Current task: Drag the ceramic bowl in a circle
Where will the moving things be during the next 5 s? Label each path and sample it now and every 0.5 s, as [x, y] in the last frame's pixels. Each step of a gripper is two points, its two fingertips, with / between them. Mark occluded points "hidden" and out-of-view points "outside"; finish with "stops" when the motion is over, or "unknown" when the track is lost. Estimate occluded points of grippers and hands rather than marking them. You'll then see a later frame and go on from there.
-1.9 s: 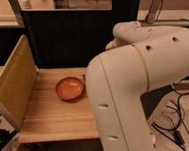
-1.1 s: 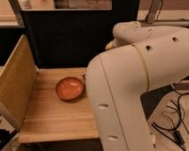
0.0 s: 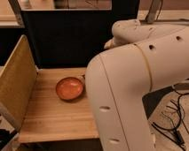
robot's right gripper: [108, 50]/[126, 54] [102, 51]/[121, 53] [84, 59]/[103, 57] [77, 63]/[96, 59] [78, 71]/[96, 67] [67, 83]/[84, 76] [66, 84]/[84, 76] [66, 90]/[84, 84] [67, 93]/[84, 88] [71, 92]/[87, 89] [73, 92]/[86, 90]

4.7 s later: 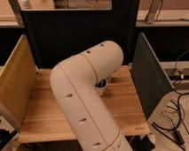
robot's right gripper: [71, 92]/[88, 89] [75, 92]/[84, 90] [79, 91]/[80, 91] [80, 89]/[81, 88] [84, 85]/[85, 84] [81, 82]/[82, 81] [76, 87]/[77, 87] [84, 86]/[85, 86] [86, 80]/[87, 79] [77, 79]/[78, 79] [75, 87]/[76, 87]

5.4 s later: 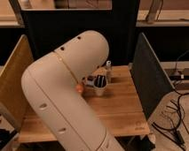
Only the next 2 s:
robot's right gripper: [83, 86]/[84, 86] [86, 79]/[87, 79] [78, 81]/[79, 80] [80, 85]/[83, 84] [71, 86]/[84, 82]

